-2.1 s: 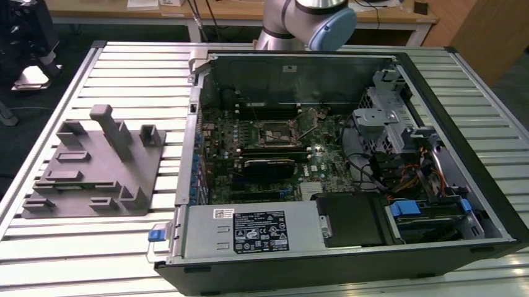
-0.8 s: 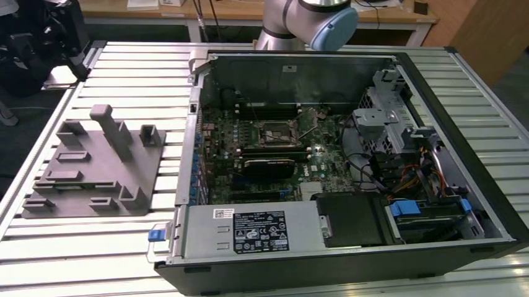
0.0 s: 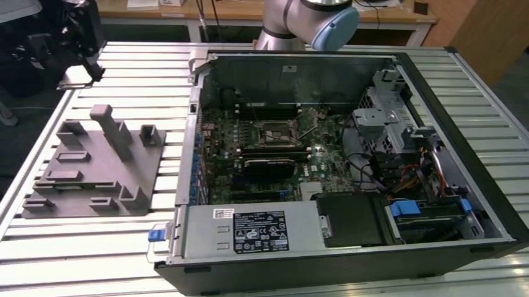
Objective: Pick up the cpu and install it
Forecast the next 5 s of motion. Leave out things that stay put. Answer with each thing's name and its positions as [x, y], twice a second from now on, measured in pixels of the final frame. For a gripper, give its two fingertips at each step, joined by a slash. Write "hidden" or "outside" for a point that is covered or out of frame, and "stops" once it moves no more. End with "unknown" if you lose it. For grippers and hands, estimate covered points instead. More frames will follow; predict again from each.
silver square CPU: [76, 77] [83, 77] [90, 76] [98, 76] [105, 76] [112, 76] [119, 76] [130, 76] [142, 76] [153, 76] [165, 77]
gripper: [95, 77]/[65, 80] [103, 77]/[72, 80] [109, 77]/[79, 79] [116, 77]/[86, 79] [124, 77]/[93, 79] [131, 77]/[100, 79] [137, 77]/[106, 79] [147, 77]/[116, 79] [159, 77]/[128, 79] [172, 77]/[142, 79] [184, 77]/[154, 79]

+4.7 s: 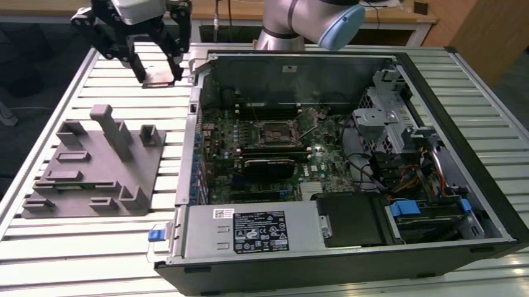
silver square CPU: [158, 76] [169, 77] [181, 79] [193, 82] [206, 84] [217, 86] [228, 87] [238, 89] [249, 91] [257, 95] [263, 98]
gripper: [177, 77]/[147, 79] [187, 77]/[157, 80] [195, 79]/[166, 82] [208, 82]/[178, 84] [220, 85]/[191, 87] [231, 87]/[203, 90] [242, 89]/[214, 91] [253, 90]/[226, 92] [262, 93]/[235, 95] [269, 96]/[243, 97] [275, 99]/[249, 100]

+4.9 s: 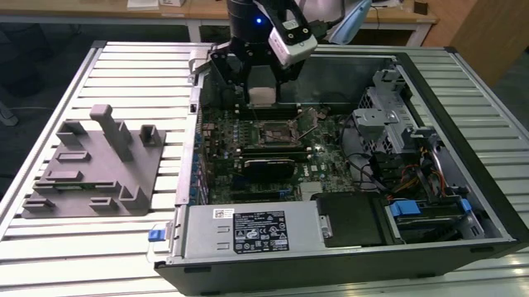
silver square CPU: [262, 97] [266, 100] [269, 102] [269, 105] [270, 107] [270, 109] [271, 110] [272, 111] [276, 111] [279, 112] [280, 113]
gripper: [274, 98]/[248, 100] [278, 101]/[253, 102] [281, 104]/[256, 105] [282, 106]/[258, 108] [282, 109]/[258, 110] [282, 111]/[258, 112] [281, 112]/[258, 113] [282, 112]/[259, 113] [285, 112]/[263, 114] [291, 114]/[269, 115] [295, 116]/[273, 117]

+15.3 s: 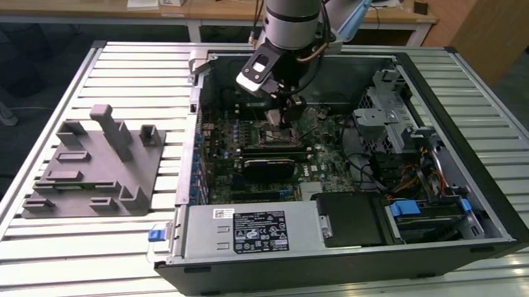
silver square CPU: [278, 117] [277, 118] [277, 119] [277, 120] [278, 122] [278, 122] [279, 123] [279, 126] stops
gripper: [283, 127]/[276, 111] [282, 127]/[276, 112] [282, 129]/[277, 113] [281, 131]/[278, 115] [281, 132]/[278, 116] [281, 132]/[279, 116] [281, 133]/[278, 118] [280, 135]/[278, 120] stops

